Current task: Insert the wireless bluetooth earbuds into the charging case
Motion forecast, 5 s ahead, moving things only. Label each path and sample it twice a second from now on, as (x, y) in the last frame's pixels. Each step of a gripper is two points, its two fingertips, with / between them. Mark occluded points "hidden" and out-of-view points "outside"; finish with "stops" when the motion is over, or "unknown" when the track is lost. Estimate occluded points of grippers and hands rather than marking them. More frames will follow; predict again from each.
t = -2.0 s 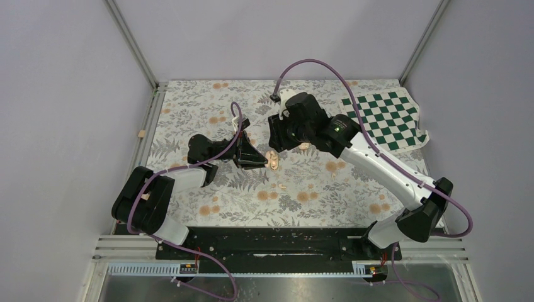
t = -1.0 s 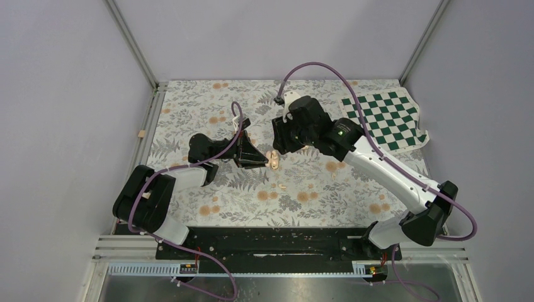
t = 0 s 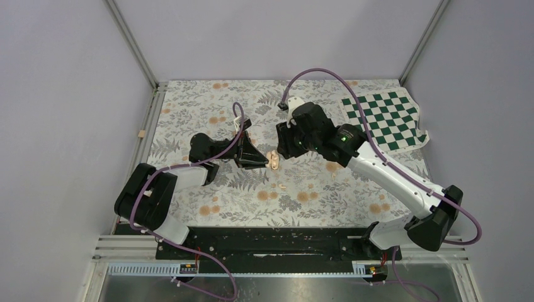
robot's right gripper: (278, 150)/(286, 146) (280, 151)/(289, 146) (276, 150)/(287, 145) (272, 151)/(280, 146) (279, 160)/(285, 150) (286, 171)/(288, 156) (280, 166)/(280, 149) (276, 166)/(276, 151) (275, 165)/(275, 155) stops

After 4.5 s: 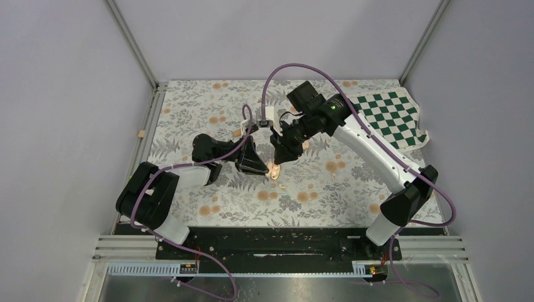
robot's right gripper: (275, 163)/(275, 159) (276, 161)/(276, 159) (276, 160)/(276, 159) (275, 161)/(276, 160) (274, 172)/(274, 171) (280, 165)/(281, 158) (280, 144)/(284, 142) (279, 143)/(281, 142) (279, 150)/(280, 149) (279, 154)/(280, 153) (276, 158)/(277, 157)

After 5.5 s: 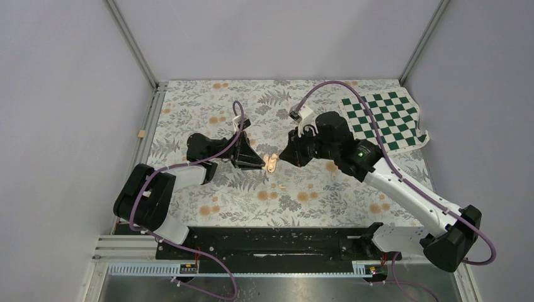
robot's right gripper: (280, 156)/(280, 156) (278, 154)/(279, 154) (278, 155)/(278, 155) (274, 157)/(274, 157) (276, 156)/(283, 149) (273, 161)/(280, 152) (272, 161)/(278, 152) (271, 160)/(276, 154) stops

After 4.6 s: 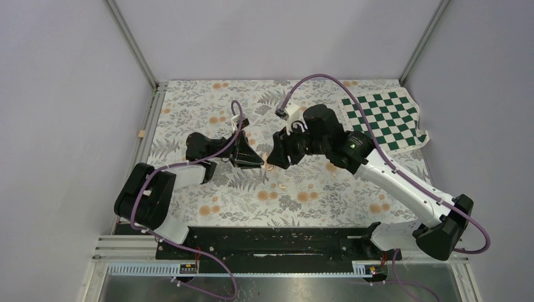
peach charging case: (268, 162) (268, 162) (267, 161) (266, 160) (266, 160) (267, 159) (262, 156) (257, 158) (262, 165) (267, 169) (268, 169)
robot's left gripper: (265, 164)/(264, 162) (265, 163)/(264, 161) (264, 163)/(264, 161) (264, 162)/(263, 161) (264, 162)/(263, 160) (264, 162)/(263, 160) (259, 160)/(258, 158) (254, 156)/(255, 154) (264, 175)/(265, 174) (265, 172)/(266, 170) (265, 171)/(267, 170)
robot's right gripper: (267, 161)/(275, 153) (269, 155)/(277, 149) (268, 158)/(276, 153) (267, 160)/(274, 155) (263, 165)/(270, 159) (275, 153)/(280, 150) (303, 146)/(312, 145) (299, 163)/(308, 163) (332, 167)/(343, 170) (331, 171)/(340, 174) (329, 170)/(337, 173)

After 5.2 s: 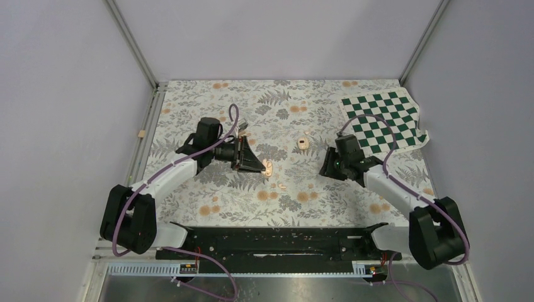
peach charging case: (267, 169) (250, 160) stops
robot's left gripper: (264, 170)/(265, 168) (248, 163)/(249, 161) stops
robot's right gripper: (320, 173)/(328, 175) (286, 183)/(295, 181) (274, 181)/(283, 179) (279, 186)/(285, 185) (276, 184)/(283, 183) (283, 182)/(286, 181) (299, 179)/(305, 183) (290, 179)/(299, 185) (285, 185)/(293, 188) (295, 180)/(306, 179) (292, 188)/(300, 185)

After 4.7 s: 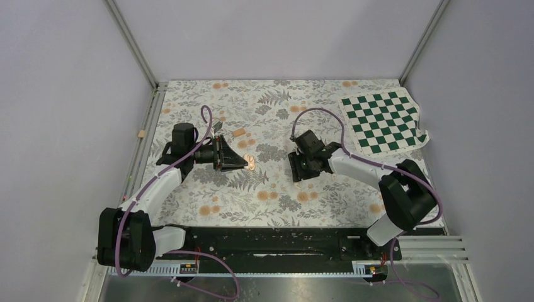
peach charging case: (249, 163) (249, 163) (249, 163) (261, 165) (269, 160) (274, 152) (278, 154) (282, 157) (284, 158) stops
robot's left gripper: (247, 165)/(248, 163) (247, 165)/(248, 163) (247, 165)/(247, 163) (259, 171)/(259, 169) (269, 160)/(269, 157) (270, 152)/(270, 149) (280, 150)/(280, 147) (282, 158)/(282, 156) (282, 157)/(282, 155) (281, 160)/(281, 157) (282, 162)/(281, 160)
robot's right gripper: (294, 181)/(303, 178) (292, 186)/(299, 184) (294, 183)/(297, 182) (290, 162)/(294, 162) (292, 147)/(295, 147) (288, 141)/(291, 142) (297, 137)/(300, 137) (293, 146)/(295, 146) (290, 154)/(292, 153) (289, 156)/(291, 155) (285, 156)/(288, 154)

